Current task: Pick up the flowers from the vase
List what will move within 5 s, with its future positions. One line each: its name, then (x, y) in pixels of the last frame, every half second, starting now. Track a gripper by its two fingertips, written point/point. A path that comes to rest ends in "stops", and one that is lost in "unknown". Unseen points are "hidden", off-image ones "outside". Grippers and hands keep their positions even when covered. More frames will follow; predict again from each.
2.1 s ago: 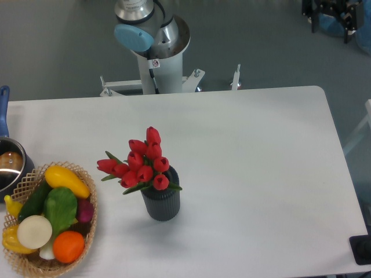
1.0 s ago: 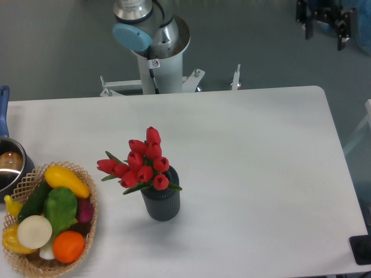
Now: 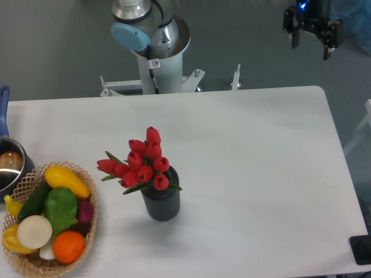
gripper: (325, 58)/(296, 47) (322, 62)/(292, 51) (317, 65)/(288, 55) (298, 84)/(270, 71) (270, 112)/(243, 97) (226, 140)/(201, 120) (192, 158)/(170, 135) (176, 164)/(154, 138) (173, 167)/(151, 141) (169, 177)/(148, 150) (163, 178)/(142, 150)

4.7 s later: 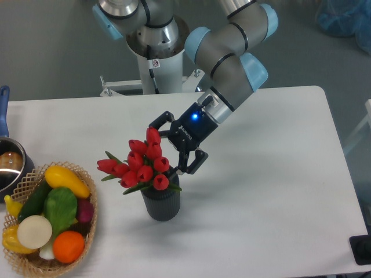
red tulip bouquet: (143, 166) (140, 166) (138, 166) (136, 167) (138, 170) (140, 171) (139, 169) (134, 162) (130, 150) (126, 136) (124, 124)
gripper: (168, 177)/(146, 150) (159, 179)/(138, 151) (159, 178)/(138, 151) (157, 182)/(143, 163) (156, 185)/(144, 170) (158, 183)/(149, 172) (158, 182)/(149, 170) (150, 175)/(141, 164) (145, 166)/(135, 154) (142, 153)/(131, 141) (143, 141)/(131, 128)

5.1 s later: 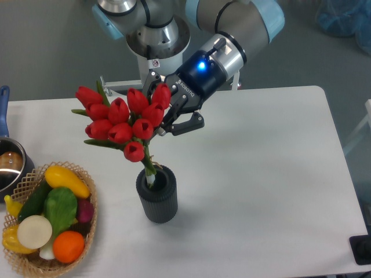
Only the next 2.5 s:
red tulip bouquet: (125, 122) (144, 107) (215, 95) (283, 81) (307, 80) (317, 82)
gripper: (146, 140)/(133, 127) (158, 124)/(144, 112) (222, 111)/(206, 100) (298, 92)/(279, 85) (321, 91)/(303, 85) (324, 94)/(306, 88)

